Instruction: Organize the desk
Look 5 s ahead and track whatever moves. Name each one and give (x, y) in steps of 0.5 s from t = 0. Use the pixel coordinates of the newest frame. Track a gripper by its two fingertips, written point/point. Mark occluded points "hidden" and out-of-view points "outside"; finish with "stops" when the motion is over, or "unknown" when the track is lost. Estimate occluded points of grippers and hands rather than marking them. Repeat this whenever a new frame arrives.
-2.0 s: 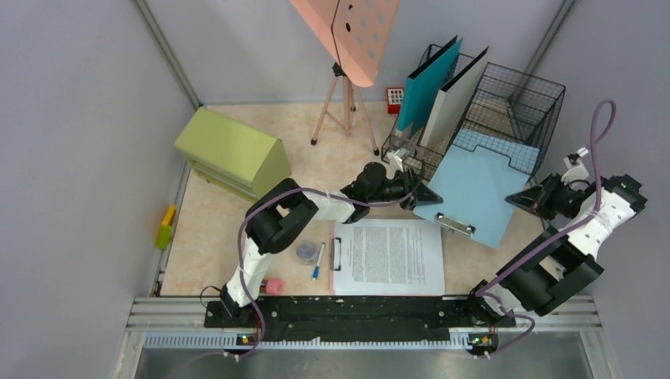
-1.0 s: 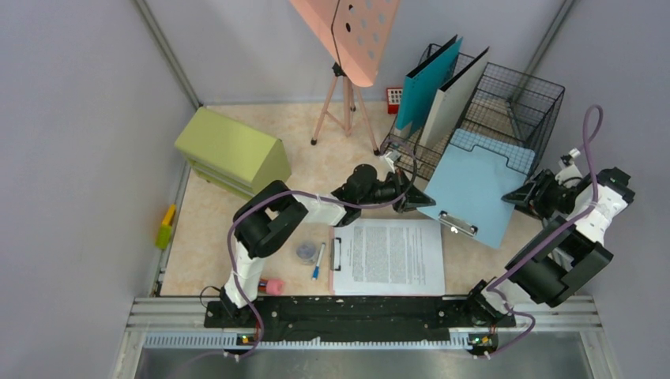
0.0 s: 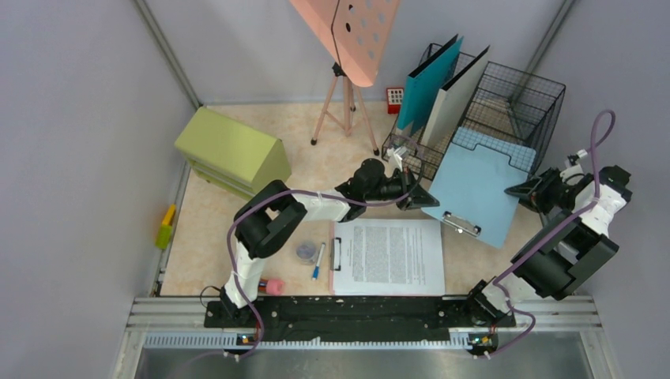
light blue clipboard: (479, 183) (484, 175) (488, 170) (485, 170) (485, 165) stops
robot's left gripper: (440, 204)/(440, 204) (445, 190)/(445, 190) (449, 189)/(449, 189) (446, 192)/(448, 190) (441, 205)/(446, 200) (451, 193)/(451, 193) (442, 215)/(446, 213) (455, 206)/(460, 205) (447, 213)/(455, 215) (444, 200)/(450, 218) (444, 191)/(442, 211)
robot's right gripper: (506, 191)/(508, 194) (513, 180)/(513, 180) (511, 181)/(516, 189) (512, 186)/(512, 187) (513, 179)/(513, 179) stops

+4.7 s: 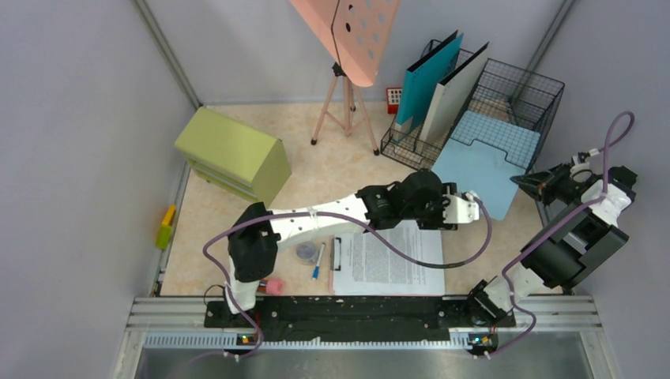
light blue clipboard: (485, 162) (484, 162) (484, 160) (487, 154) (489, 152) stops
robot's left gripper: (444, 198)/(445, 219) (447, 191)/(443, 209) (460, 176)/(456, 194) (465, 165)/(460, 184) (466, 153)/(460, 174) (459, 155)/(454, 174) (460, 151)/(455, 171) (460, 151)/(455, 171) (454, 147)/(451, 169) (442, 148)/(442, 173) (425, 153)/(427, 180)
robot's right gripper: (511, 178)/(511, 179) (510, 179)/(510, 179) (509, 176)/(509, 184) (506, 179)/(507, 189) (503, 182)/(503, 191) (504, 180)/(504, 183) (502, 182)/(502, 185) (502, 180)/(502, 187) (508, 177)/(511, 194) (514, 178)/(520, 194) (514, 191)/(525, 202)

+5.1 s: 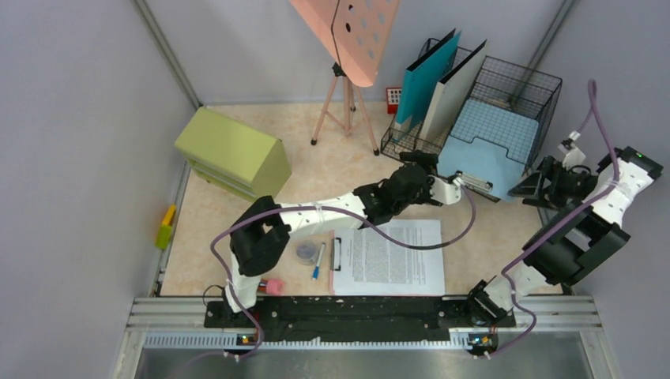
robot's left gripper: (419, 152)/(423, 180) (395, 162)/(403, 191) (384, 165)/(394, 193) (378, 170)/(388, 197) (345, 170)/(360, 195) (345, 167)/(361, 192) (346, 159)/(367, 176) (380, 148)/(399, 156) (398, 143)/(414, 150) (405, 150)/(419, 157) (414, 154)/(425, 157)
robot's right gripper: (509, 193)/(521, 201) (484, 202)/(498, 203) (478, 213)/(493, 212) (460, 230)/(473, 220) (432, 219)/(444, 204) (438, 207)/(454, 193) (439, 204)/(456, 190) (439, 198)/(457, 185) stops

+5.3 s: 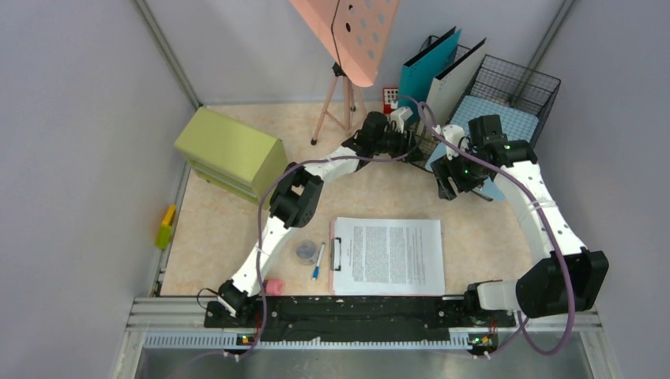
robot's left gripper: (419, 156)/(427, 159) (423, 155)/(424, 156) (426, 160)/(427, 161) (412, 161)/(420, 172) (402, 135)/(413, 149) (409, 166)/(423, 174) (410, 170)/(424, 178) (401, 171)/(413, 188) (444, 177)/(440, 204) (463, 176)/(452, 196) (472, 176)/(470, 179)
robot's right gripper: (442, 195)/(460, 184) (445, 196)/(464, 185) (447, 185)/(466, 174) (447, 187)/(466, 177) (456, 163)/(478, 154) (473, 149)/(496, 138) (486, 155)/(507, 139) (494, 150)/(508, 139) (498, 145)/(506, 139) stops

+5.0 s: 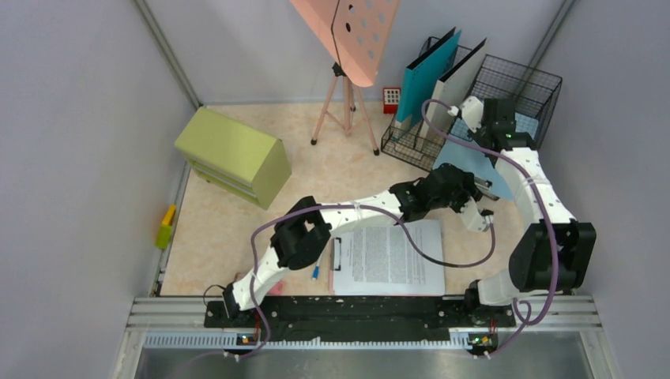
light blue clipboard: (488, 146) (493, 142) (498, 139) (499, 138) (499, 138) (499, 137) (498, 138) (500, 133) (502, 130) stops
robot's left gripper: (471, 176)/(469, 181) (482, 174)/(481, 176) (484, 175)/(483, 177) (484, 175)/(483, 177) (483, 175)/(482, 177) (483, 175)/(482, 177) (487, 172)/(486, 174) (487, 162)/(486, 164) (485, 153)/(484, 155) (486, 150)/(485, 153) (481, 148)/(475, 160)
robot's right gripper: (499, 146)/(506, 140) (500, 145)/(501, 145) (496, 151)/(502, 146) (500, 148)/(518, 135) (503, 143)/(517, 132) (515, 136)/(517, 134) (515, 137)/(517, 135) (512, 142)/(515, 139) (508, 144)/(511, 142) stops

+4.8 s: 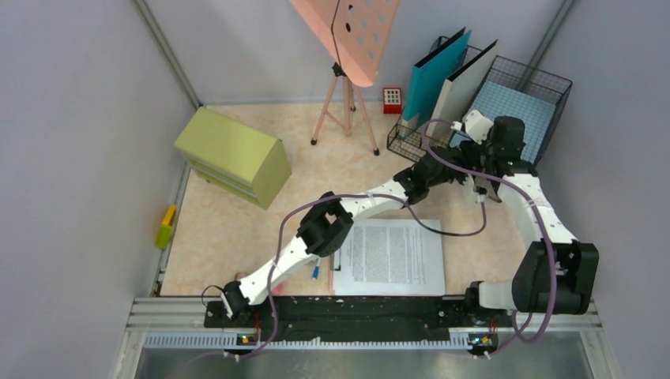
pink clipboard with printed paper: (387, 257) (387, 257) (387, 257) (387, 257) (387, 257) (387, 257) (387, 257) (388, 257) (389, 257) (390, 252) (384, 232)
robot's left gripper: (482, 141)/(479, 149) (469, 155)/(461, 171) (455, 159)/(449, 176) (413, 153)/(414, 182) (364, 167)/(374, 197) (318, 189)/(337, 208) (323, 212)/(342, 224) (332, 224)/(347, 231) (341, 232)/(346, 233) (346, 224)/(346, 224) (338, 205)/(338, 205)
robot's right gripper: (508, 145)/(511, 143) (508, 147)/(511, 145) (509, 147)/(511, 145) (494, 155)/(512, 144) (485, 156)/(509, 143) (423, 219)/(438, 198) (413, 240)/(425, 220) (413, 244)/(424, 225) (412, 242)/(421, 225) (414, 233)/(427, 216) (424, 191)/(449, 175)

